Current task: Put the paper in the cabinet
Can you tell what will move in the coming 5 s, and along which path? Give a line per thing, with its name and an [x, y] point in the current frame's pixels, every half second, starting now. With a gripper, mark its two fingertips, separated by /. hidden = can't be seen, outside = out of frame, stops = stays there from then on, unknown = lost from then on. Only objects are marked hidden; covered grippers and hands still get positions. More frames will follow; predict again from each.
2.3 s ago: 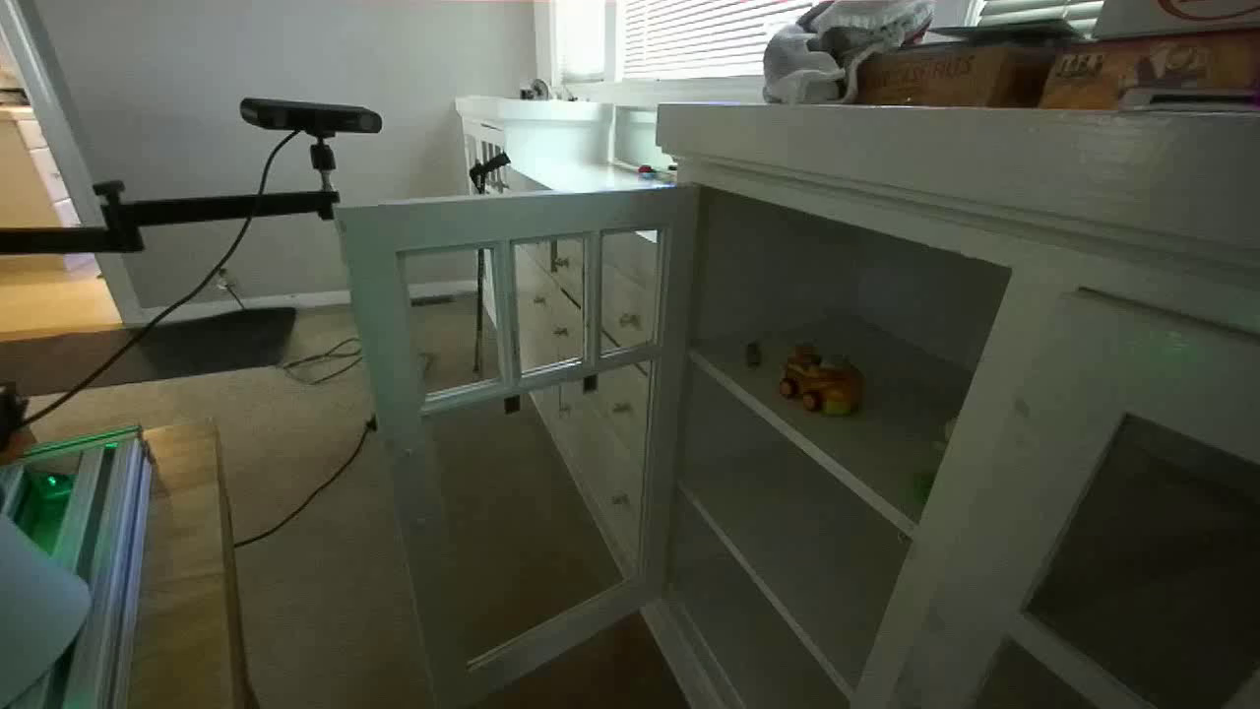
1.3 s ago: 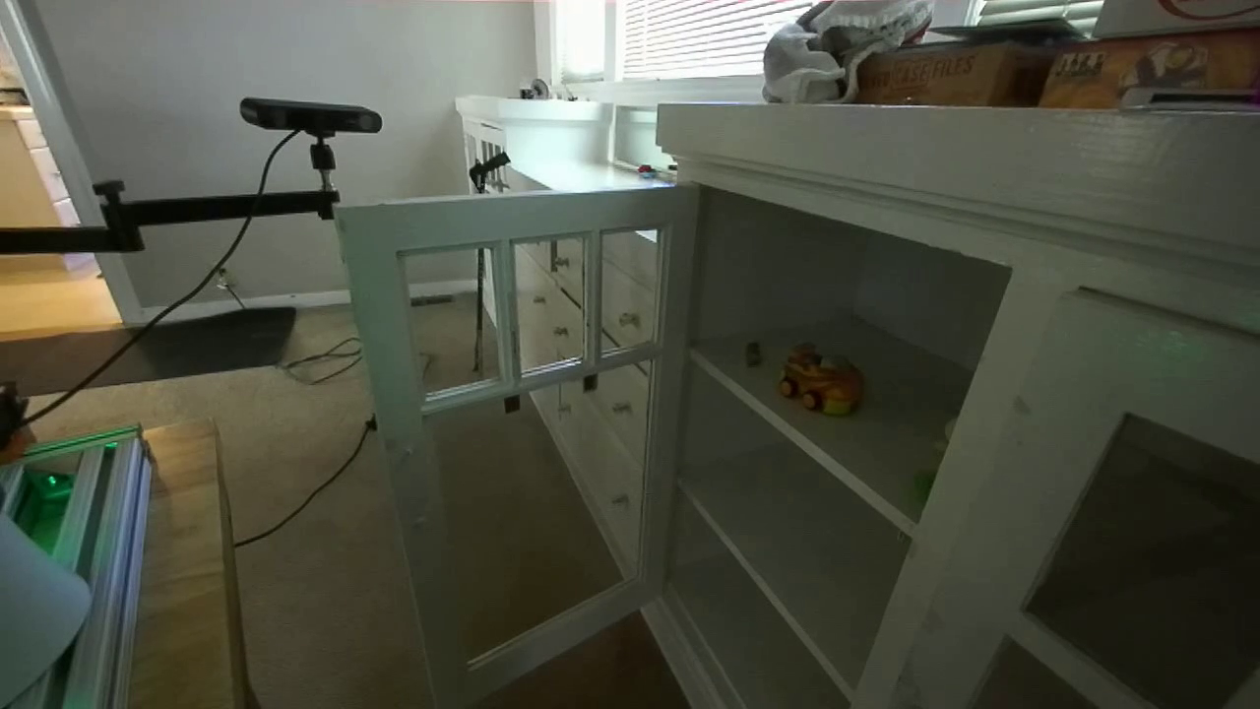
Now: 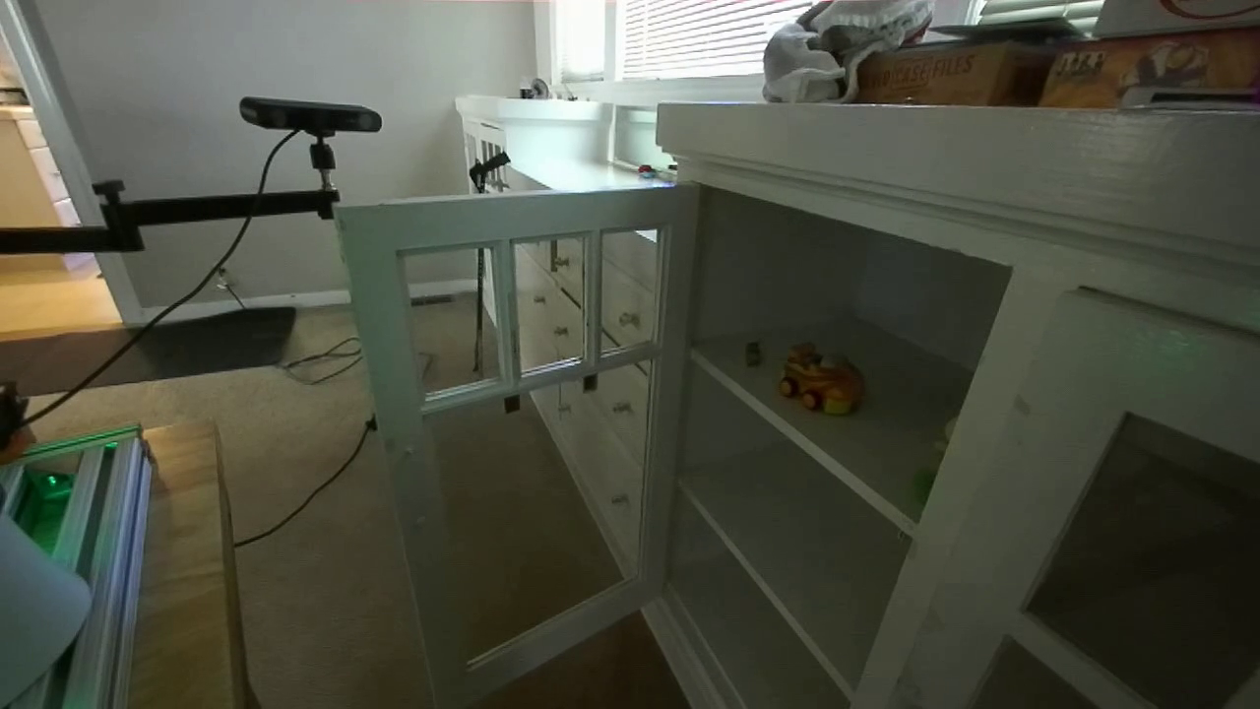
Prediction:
gripper: outside [889, 11]/outside [911, 33]/outside [924, 31]/outside [924, 31]/outside [930, 30]/outside [937, 43]/outside [937, 61]/outside [933, 62]/[941, 20] [934, 55]/[938, 35] [937, 47]/[937, 46]

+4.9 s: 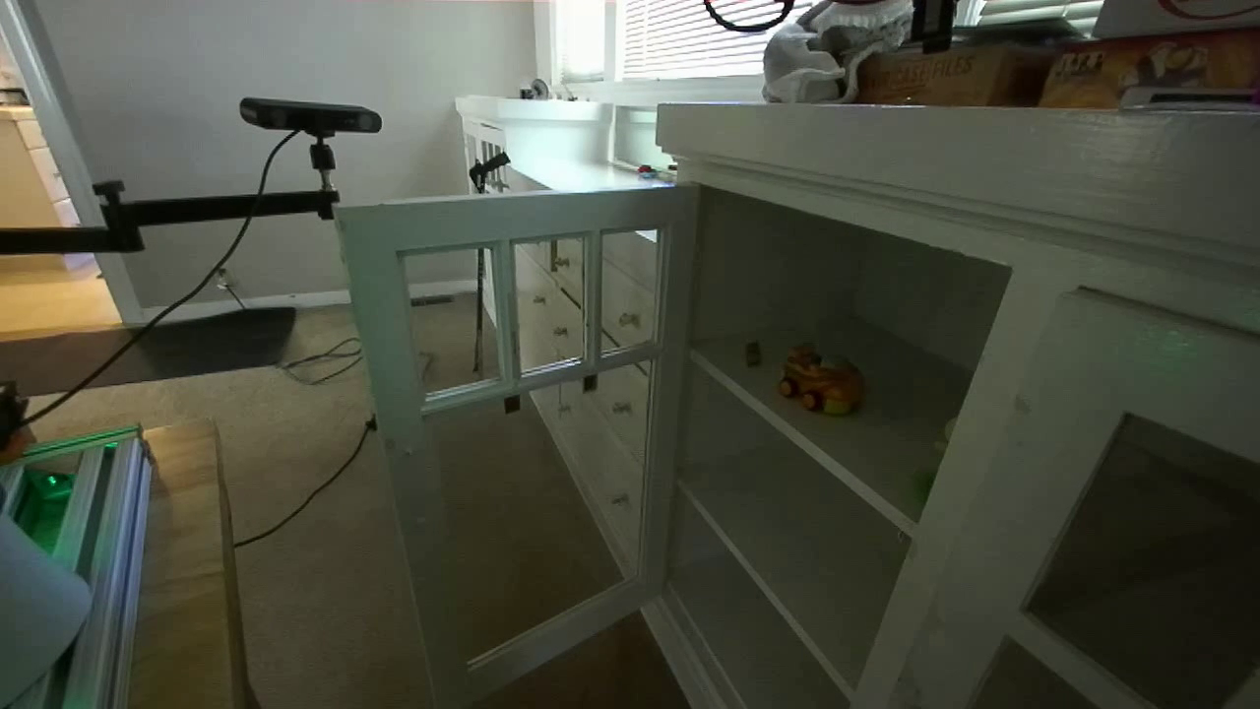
gripper: [937, 47]/[937, 46] [936, 48]/[937, 47] [932, 53]/[936, 33] [934, 70]/outside [912, 72]/outside [902, 69]/outside [921, 70]/outside [937, 46]/outside [943, 29]/outside [946, 13]/[946, 10] [947, 9]/[947, 6]

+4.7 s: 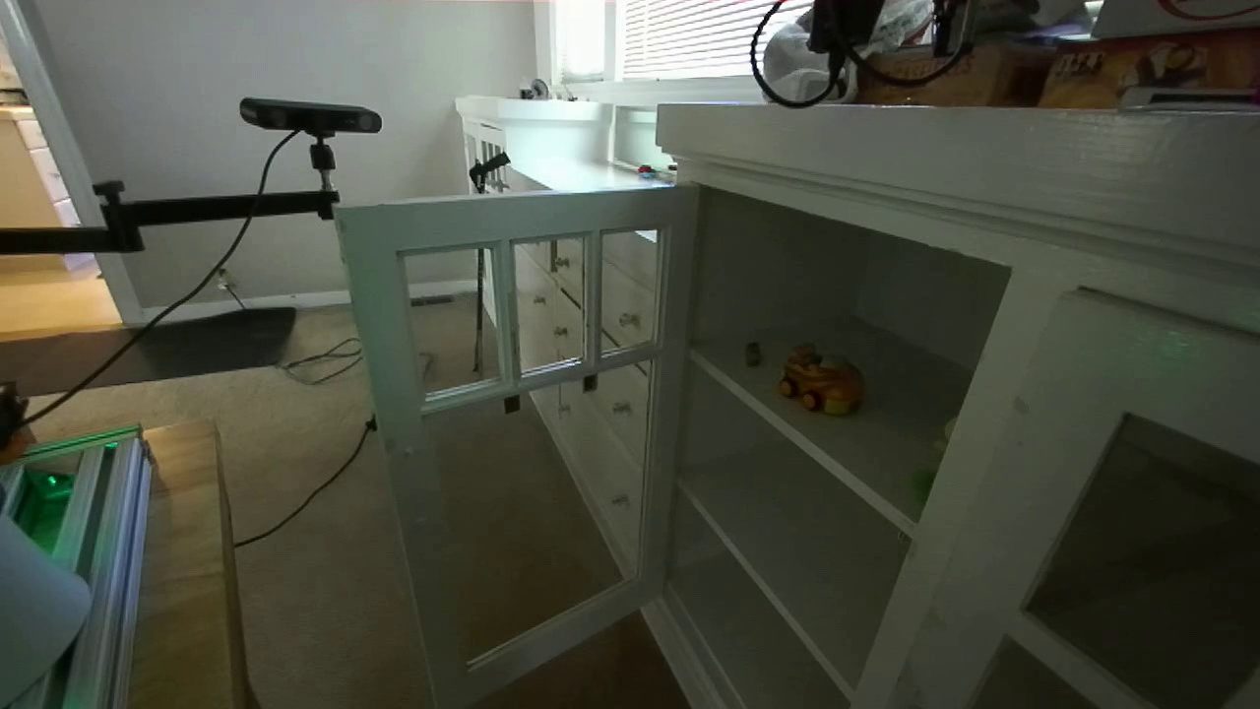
illustrated paper card: [1008, 28] [1014, 16] hidden hidden hidden hidden [780, 35] [796, 82] [793, 199] [784, 295] hidden
gripper: [946, 12]/[946, 10] outside outside outside outside outside outside [668, 41]/[668, 37] [694, 193]/[694, 190] [711, 294]/[712, 291] [754, 381]/[755, 378]

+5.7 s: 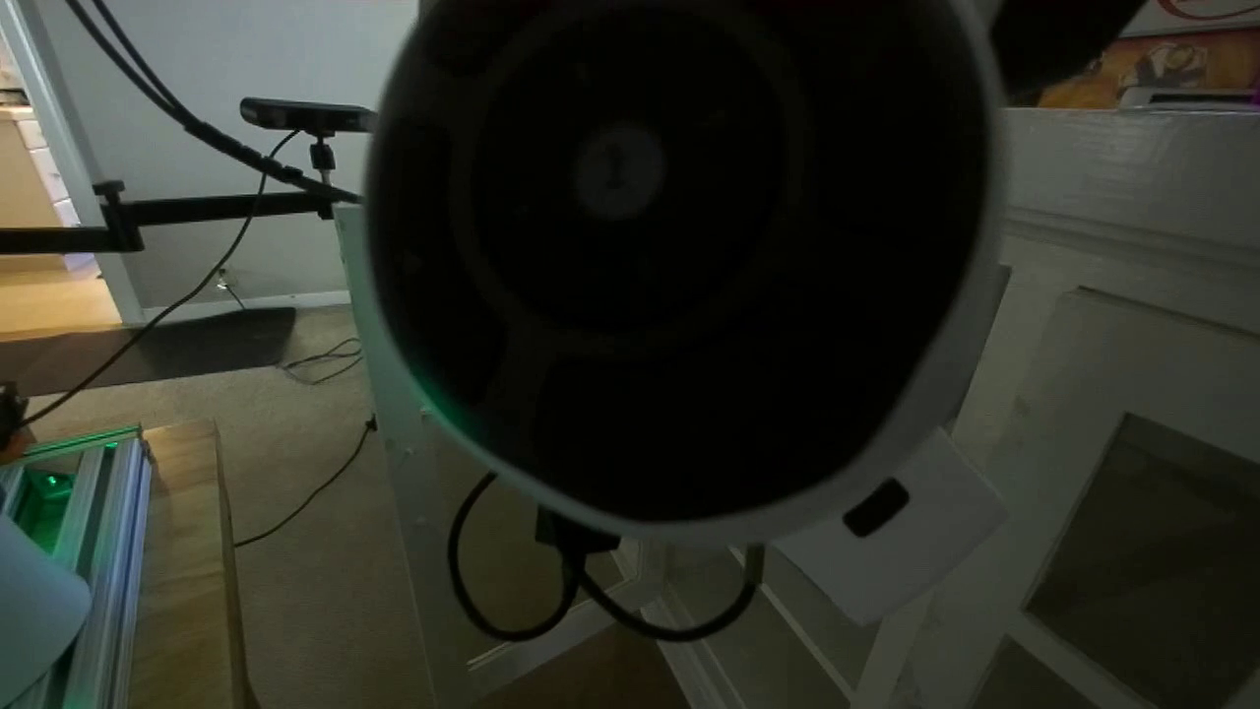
illustrated paper card: hidden hidden hidden [775, 423] [760, 423] [751, 422] [764, 417] [778, 412] [816, 424] [843, 433] [858, 442]
gripper: [778, 421]/[778, 419] [748, 429]/[748, 426] [731, 426]/[731, 423] [722, 427]/[722, 425] [695, 424]/[695, 421] [679, 414]/[679, 412] [686, 403]/[686, 401] [723, 410]/[723, 408] [769, 415]/[769, 413] [793, 430]/[793, 429] [808, 436]/[809, 434]

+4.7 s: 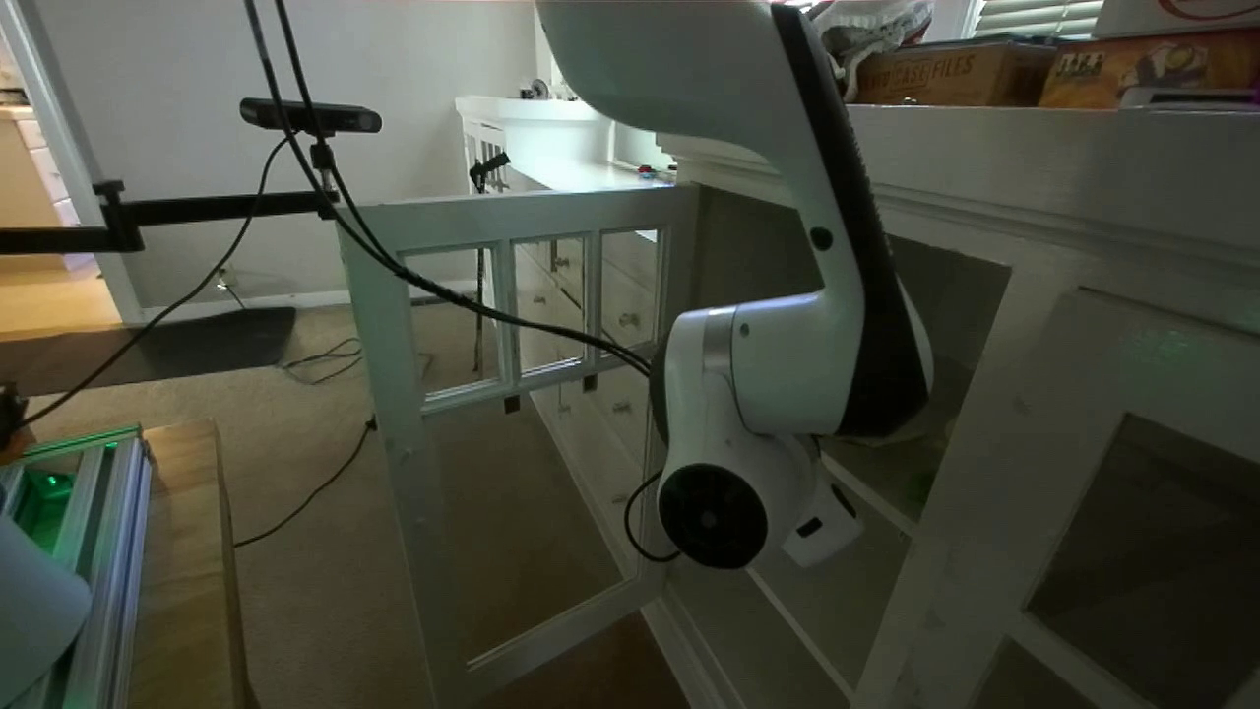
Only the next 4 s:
gripper: [801, 434]/[801, 432] [811, 441]/[812, 433] [801, 460]/[807, 416] [795, 473]/[803, 404] [787, 487]/[798, 411] [733, 494]/[739, 416] [646, 495]/[646, 418] [638, 450]/[623, 377] [635, 444]/[619, 371]

